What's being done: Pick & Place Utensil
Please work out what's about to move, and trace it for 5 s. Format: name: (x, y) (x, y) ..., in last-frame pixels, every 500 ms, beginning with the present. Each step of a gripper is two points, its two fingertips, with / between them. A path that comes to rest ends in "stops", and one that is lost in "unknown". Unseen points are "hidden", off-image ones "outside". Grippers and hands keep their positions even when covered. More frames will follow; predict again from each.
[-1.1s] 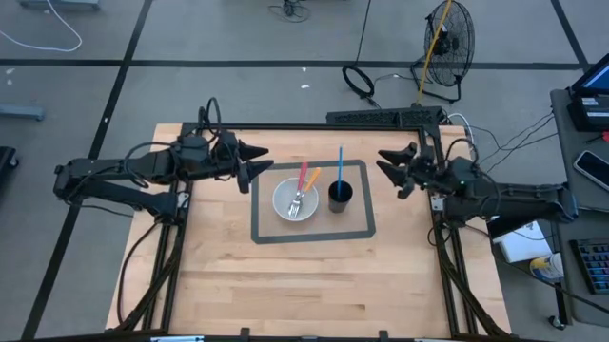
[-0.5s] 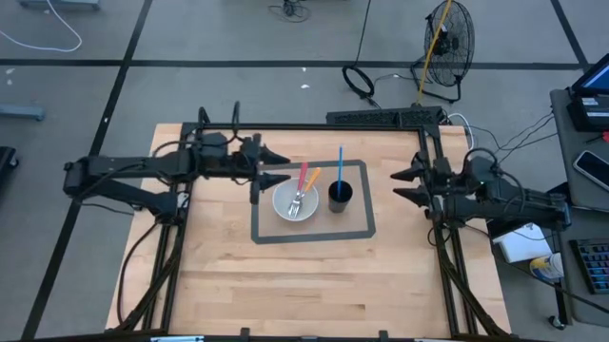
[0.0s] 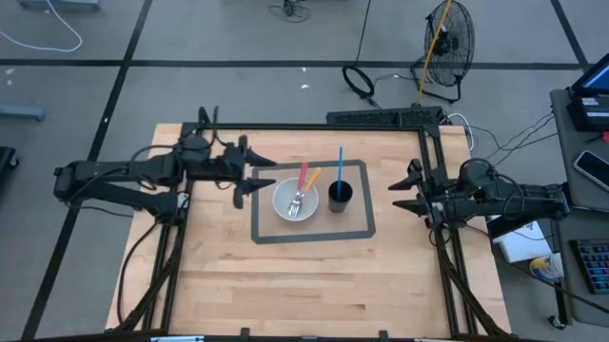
robot's left gripper: (278, 163)/(277, 180) (259, 174)/(258, 190) (240, 181)/(238, 197) (234, 188)/(232, 203) (227, 193)/(223, 209) (234, 200)/(229, 215) (239, 205)/(234, 220) stops
robot's right gripper: (393, 201)/(389, 188) (393, 199)/(389, 186) (392, 198)/(389, 185) (391, 199)/(387, 188) (389, 196)/(387, 185) (388, 198)/(385, 187) (388, 198)/(385, 187) (385, 204)/(381, 193) (387, 210)/(383, 198) (384, 215)/(380, 203) (391, 214)/(387, 202)

